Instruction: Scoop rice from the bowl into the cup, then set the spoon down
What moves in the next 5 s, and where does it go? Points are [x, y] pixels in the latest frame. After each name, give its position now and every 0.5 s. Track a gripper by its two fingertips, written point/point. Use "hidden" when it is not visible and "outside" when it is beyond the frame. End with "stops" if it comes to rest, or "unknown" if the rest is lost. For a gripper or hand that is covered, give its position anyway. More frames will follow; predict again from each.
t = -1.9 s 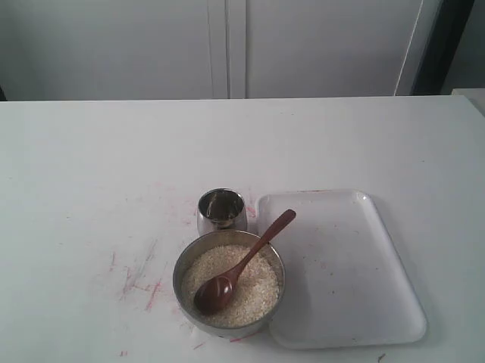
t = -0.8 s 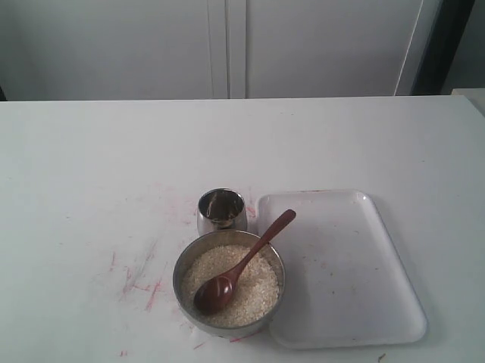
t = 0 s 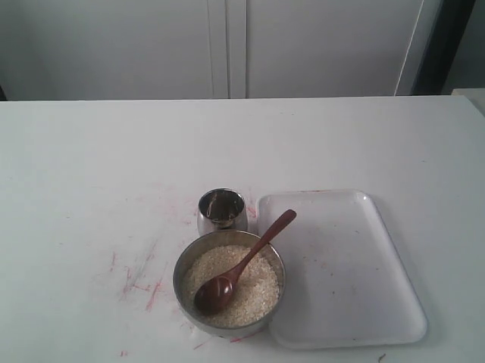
dark wooden spoon: [242, 265] [242, 265] [242, 265] [242, 265] [242, 265] [245, 269] [247, 265] [249, 248] [264, 219] [273, 241] [281, 256]
robot's right gripper: outside [394, 121]/[395, 121] [267, 163]/[267, 162] [284, 226]/[271, 194] [291, 243]/[272, 214] [298, 253]/[280, 228] [303, 255]/[292, 239] [302, 254]/[297, 243] [316, 226]/[321, 213] [315, 229]/[319, 211] [365, 241]/[361, 224]

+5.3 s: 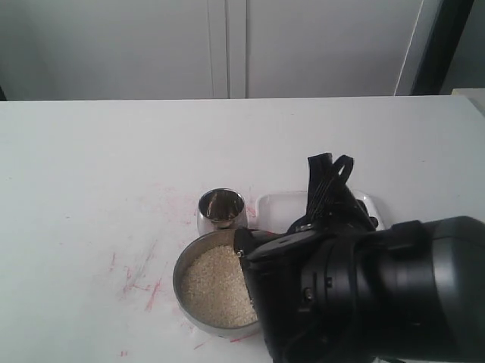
dark wooden spoon: [283, 257] [272, 266] [263, 273] [263, 263] [262, 267] [262, 272] [272, 268] [275, 248] [274, 216] [279, 184] [278, 183]
robot's right gripper: [355, 233]/[350, 217] [331, 237]/[326, 222] [314, 261]/[309, 244] [328, 248]/[324, 231] [327, 253]/[323, 237] [314, 276]/[313, 259] [329, 286]/[330, 270] [347, 301]/[350, 284] [311, 240]/[316, 225] [329, 200]/[331, 185] [330, 198]/[331, 184]

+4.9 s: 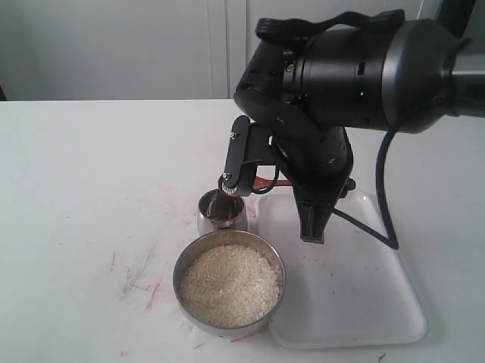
dark wooden spoon: [280, 183] [272, 185] [264, 186] [265, 196] [285, 153] [332, 127] [364, 188] [367, 273] [341, 250] [324, 251] [323, 253]
robot's right gripper: [331, 197]/[332, 183] [322, 192]/[321, 177] [308, 163]/[305, 149] [318, 165]/[313, 151] [327, 166]/[328, 150] [375, 160]/[390, 149] [389, 300]/[407, 294] [383, 335]/[402, 332] [342, 296]/[359, 296] [326, 299]/[341, 300] [327, 300]/[342, 300]

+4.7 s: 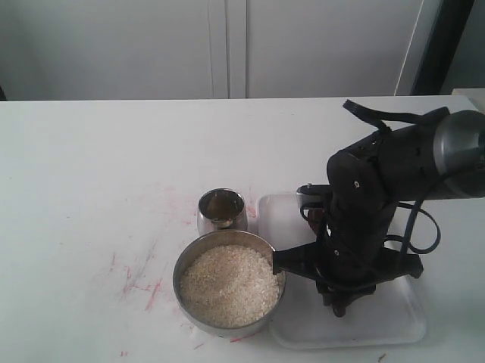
robot's right gripper: [327, 300]/[342, 300] [326, 298]/[340, 299] [326, 301]/[346, 301] [372, 300]/[395, 295] outside outside outside outside outside outside outside

